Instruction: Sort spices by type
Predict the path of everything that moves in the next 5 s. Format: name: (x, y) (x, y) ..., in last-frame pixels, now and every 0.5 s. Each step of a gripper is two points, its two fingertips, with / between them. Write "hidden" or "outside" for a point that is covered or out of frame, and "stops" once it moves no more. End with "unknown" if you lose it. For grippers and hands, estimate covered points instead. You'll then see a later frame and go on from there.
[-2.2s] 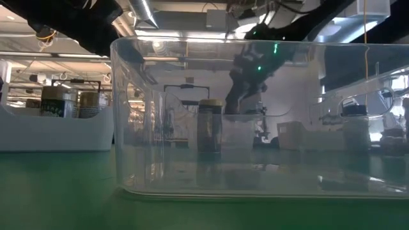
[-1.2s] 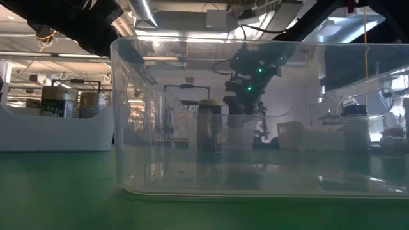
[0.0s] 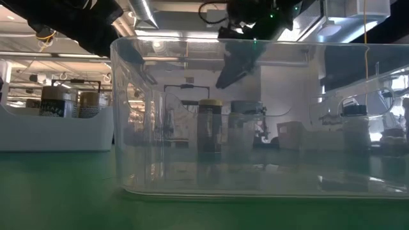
yellow-lidded dark spice jar: (210, 126) (210, 126) (210, 126) (210, 123) (212, 103) (217, 93) (217, 108) (217, 119) (216, 126) stops
robot's left gripper: (146, 61)/(142, 60) (146, 61)/(143, 58) (146, 61)/(143, 59) (147, 67)/(144, 66) (151, 74)/(148, 75) (153, 72)/(150, 73) (153, 73)/(150, 73) (153, 73)/(150, 73) (153, 73)/(150, 73) (152, 73)/(149, 73) (134, 65)/(143, 67)
robot's right gripper: (217, 86)/(222, 87) (210, 85)/(214, 86) (205, 91)/(207, 96) (202, 119)/(205, 120) (204, 92)/(207, 94) (211, 85)/(217, 84) (209, 108)/(216, 107) (210, 115)/(217, 113) (210, 116)/(220, 113) (207, 90)/(219, 90) (207, 60)/(217, 59)

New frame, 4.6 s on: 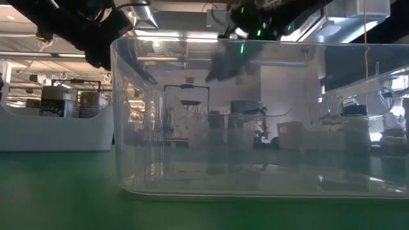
small dark spice jar: hidden hidden hidden hidden hidden hidden hidden hidden hidden (142, 97) (175, 93)
robot's left gripper: (150, 77)/(147, 78) (128, 63)/(139, 64) (97, 75)/(109, 84) (84, 90)/(95, 101) (82, 102)/(93, 112) (79, 107)/(90, 119) (77, 113)/(85, 126) (83, 120)/(90, 128) (88, 115)/(90, 120) (134, 87)/(137, 91) (172, 80)/(176, 84)
robot's right gripper: (206, 79)/(218, 79) (211, 63)/(221, 59) (223, 75)/(232, 69) (224, 79)/(233, 75) stops

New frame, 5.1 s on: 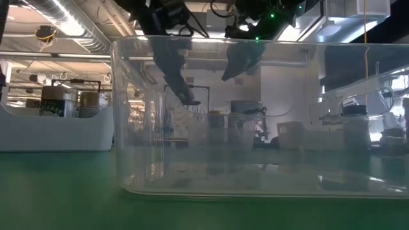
small dark spice jar: (183, 91) (193, 105) (196, 121) (196, 128) stops
robot's left gripper: (178, 83)/(181, 87) (191, 89)/(194, 92) (188, 115)/(192, 118) (191, 118)/(195, 120) (189, 120)/(194, 123) (189, 114)/(195, 119) (168, 70)/(175, 71) (136, 76)/(144, 78) (123, 94)/(135, 98) (114, 117)/(126, 123) (111, 126)/(124, 132)

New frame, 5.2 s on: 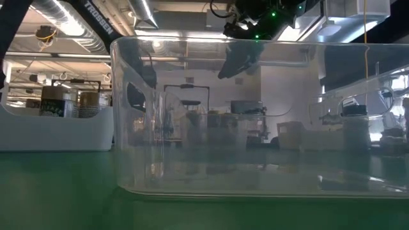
robot's left gripper: (110, 128)/(123, 133) (111, 128)/(123, 134) (111, 128)/(123, 134) (112, 128)/(123, 134) (115, 129)/(122, 132) (120, 130)/(123, 132) (124, 131)/(126, 132) (120, 120)/(126, 125) (110, 126)/(117, 132) (108, 134)/(114, 138) (111, 134)/(115, 138)

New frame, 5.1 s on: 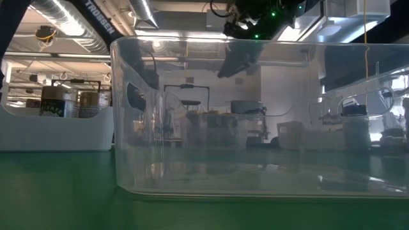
glass jar of brown spice: (138, 130) (141, 128) (141, 118) (144, 83) (166, 64) (188, 55) (195, 59) (186, 87) (177, 114) (169, 131) (165, 133)
large clear plastic bin: (266, 117) (266, 117) (266, 117) (266, 117) (266, 117) (266, 117) (266, 117) (260, 118) (254, 118) (249, 119) (248, 119)
robot's left gripper: (112, 135)/(116, 138) (127, 135)/(130, 139) (136, 128)/(138, 131) (151, 96)/(150, 95) (169, 67)/(166, 60) (189, 58)/(184, 47) (197, 67)/(193, 55) (187, 69)/(175, 51) (183, 115)/(168, 108) (185, 116)/(165, 107) (164, 37)/(144, 11)
robot's right gripper: (219, 77)/(227, 77) (215, 76)/(223, 77) (215, 76)/(224, 77) (217, 74)/(225, 75) (239, 44)/(243, 50) (248, 45)/(252, 51) (247, 27)/(253, 40) (245, 24)/(251, 39) (246, 31)/(253, 47) (241, 35)/(248, 50) (241, 35)/(248, 50)

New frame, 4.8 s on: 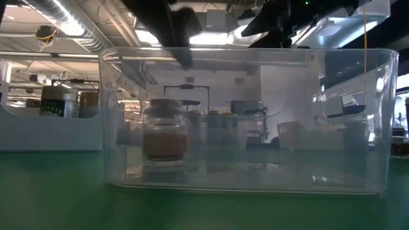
robot's left gripper: (186, 65)/(167, 43) (114, 16)/outside (70, 16)/outside (33, 35)/outside outside outside outside outside outside outside outside
robot's right gripper: (241, 35)/(248, 50) (241, 36)/(248, 50) (241, 35)/(248, 50) (241, 37)/(249, 50) (241, 37)/(249, 51) (242, 38)/(251, 51) (238, 26)/(248, 38) (235, 27)/(246, 39) (233, 26)/(244, 39) (232, 26)/(243, 39) (231, 6)/(241, 19)

